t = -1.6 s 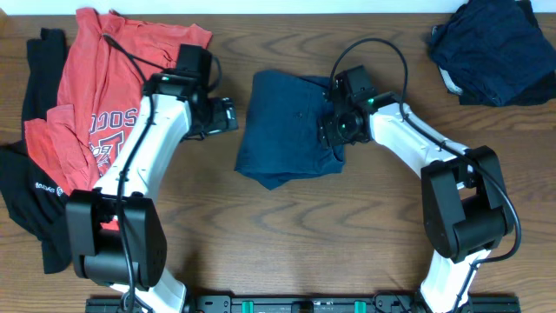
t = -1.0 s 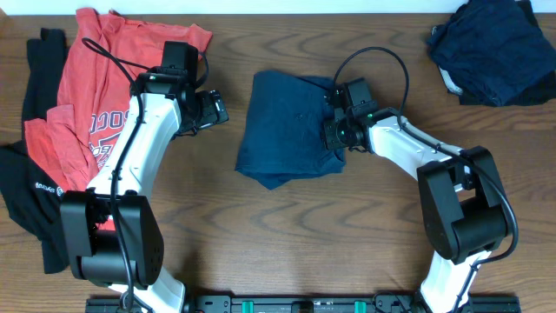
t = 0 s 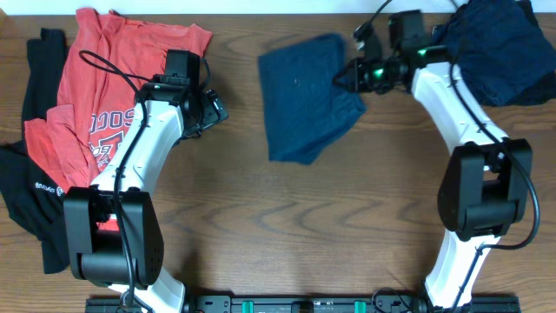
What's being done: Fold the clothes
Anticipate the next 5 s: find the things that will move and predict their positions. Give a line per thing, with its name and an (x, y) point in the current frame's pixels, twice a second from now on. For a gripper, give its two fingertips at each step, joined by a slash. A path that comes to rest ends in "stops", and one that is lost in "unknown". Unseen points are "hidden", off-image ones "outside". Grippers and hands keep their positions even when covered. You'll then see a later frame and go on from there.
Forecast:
folded navy shorts: (308, 96) (351, 61) (393, 26) (445, 6) (486, 15) (478, 29) (489, 36) (493, 44) stops
robot's left gripper: (176, 131)/(213, 113) (179, 146)/(214, 129) (181, 150)/(215, 133) (181, 148)/(215, 131) (180, 147)/(214, 129) (180, 143)/(214, 125) stops
robot's right gripper: (337, 79)/(337, 79) (359, 40)/(359, 40) outside outside outside outside (534, 37)/(539, 44) (530, 25)/(554, 39) outside (492, 7)/(536, 5) (473, 40)/(511, 41)

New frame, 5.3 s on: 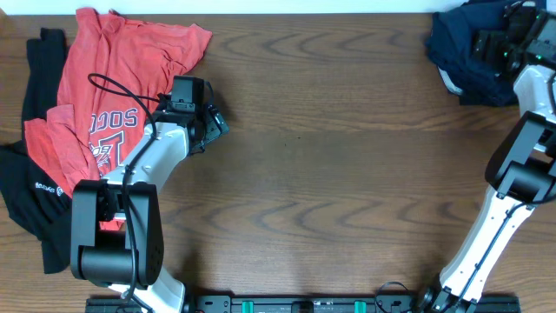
robot's right gripper: (481, 31)/(521, 32) outside (466, 22)/(506, 20) outside outside outside outside (358, 48)/(386, 16) (358, 164)/(369, 113) (355, 202)/(369, 160) (355, 219)/(371, 185)

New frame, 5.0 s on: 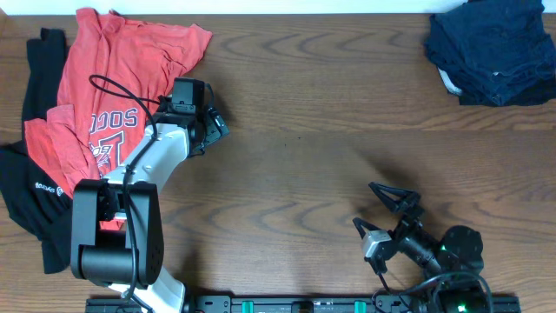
robot's right gripper: (355, 219)/(371, 185) (356, 215)/(376, 185) (368, 203)/(394, 176) (379, 196)/(396, 176) (395, 186)/(389, 181) (385, 191)/(401, 173) (392, 182)/(440, 166) (411, 176)/(462, 170) (426, 172)/(479, 175) stops

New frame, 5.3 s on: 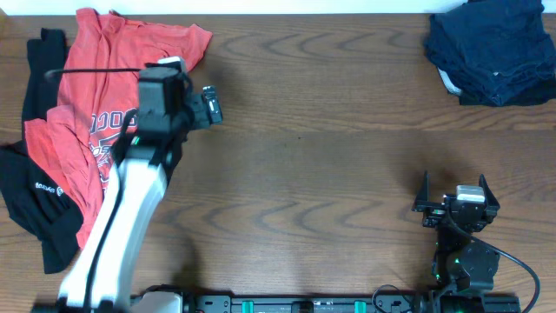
robot's left gripper: (166, 101)/(209, 94) (141, 147)/(187, 139) (142, 173)/(185, 166) (140, 178)/(184, 171) (136, 181)/(181, 173) (142, 186)/(185, 179) (145, 190)/(188, 182) (140, 185)/(184, 177) (136, 182)/(181, 174) stops

